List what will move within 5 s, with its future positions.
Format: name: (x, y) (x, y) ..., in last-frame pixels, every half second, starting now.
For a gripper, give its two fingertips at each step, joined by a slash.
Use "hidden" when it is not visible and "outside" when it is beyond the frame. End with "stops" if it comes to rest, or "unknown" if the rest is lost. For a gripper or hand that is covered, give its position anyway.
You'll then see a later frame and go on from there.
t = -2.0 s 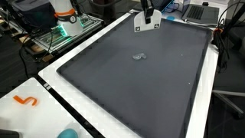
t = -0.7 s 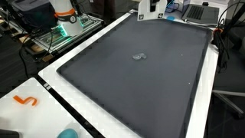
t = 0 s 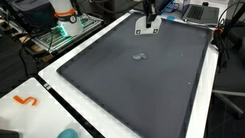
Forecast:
white plastic scraper with markers: (148, 26) (145, 38) (145, 42) (145, 45) (145, 48) (144, 49) (144, 49) (142, 50) (141, 50) stops
gripper: (148, 28)/(148, 27) (145, 40)/(145, 40) (144, 45)/(144, 45) (146, 48)/(145, 48) (146, 49)/(145, 49) (145, 51)/(144, 50) (144, 51)/(144, 51) (143, 51)/(142, 51) (141, 52)/(141, 51) stops

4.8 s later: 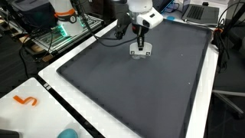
white plastic scraper with markers: (140, 49) (140, 49) (137, 49) (133, 50) (127, 50) (118, 50) (112, 48) (116, 45) (127, 40) (138, 32) (143, 26)
gripper: (141, 50)/(141, 50) (140, 50)/(140, 50) (137, 51)/(137, 50) (132, 52)/(132, 51) (127, 52)/(127, 52) (117, 53)/(117, 52) (105, 49)/(105, 48) (113, 47)/(113, 47) (126, 42)/(126, 42) (139, 32)/(139, 32) (139, 32)/(139, 32)

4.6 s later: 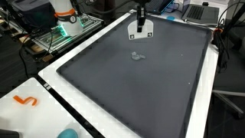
white plastic scraper with markers: (140, 30) (144, 25) (148, 19) (152, 16) (157, 19) (159, 28) (161, 34) (163, 37) (164, 33) (162, 27) (158, 23)
gripper: (139, 32)/(139, 32) (139, 32)/(139, 32) (145, 24)/(145, 24) (151, 16)/(151, 16) (156, 21)/(156, 21) (158, 30)/(158, 30) (159, 36)/(159, 36) (161, 39)/(161, 38) (164, 34)/(164, 34) (160, 28)/(160, 28) (156, 24)/(156, 24)

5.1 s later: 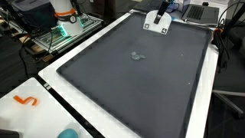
white plastic scraper with markers: (157, 22) (158, 19) (159, 16) (157, 20) (154, 29) (145, 37) (140, 41) (139, 42) (138, 42) (141, 38) (143, 34)
gripper: (156, 23)/(156, 23) (156, 20)/(156, 20) (157, 16)/(157, 16) (156, 20)/(156, 20) (151, 31)/(152, 31) (143, 40)/(144, 39) (138, 41)/(138, 41) (137, 42)/(137, 41) (135, 43)/(136, 42) (134, 43)/(135, 43) (138, 38)/(139, 38)

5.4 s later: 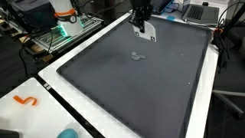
white plastic scraper with markers: (144, 31) (146, 17) (149, 3) (150, 1) (151, 3) (151, 20) (145, 38) (144, 47) (142, 54) (143, 55) (145, 55)
gripper: (142, 32)/(143, 32) (147, 18)/(147, 18) (146, 2)/(146, 2) outside (148, 2)/(149, 2) (151, 21)/(151, 21) (143, 36)/(144, 36) (143, 45)/(143, 45) (141, 52)/(141, 52) (142, 53)/(142, 53) (143, 53)/(144, 53)

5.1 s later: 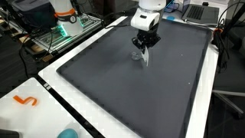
white plastic scraper with markers: (145, 55) (145, 57) (143, 56) (143, 56) (143, 55) (143, 55) (144, 54) (146, 54) (148, 53) (149, 50) (150, 47)
gripper: (143, 53)/(144, 53) (143, 55)/(144, 55) (141, 54)/(142, 54) (142, 54)/(142, 54) (141, 53)/(142, 53) (141, 51)/(142, 51) (143, 51)/(143, 51) (144, 51)/(144, 51) (146, 51)/(147, 51) (147, 49)/(148, 49) (148, 45)/(148, 45)

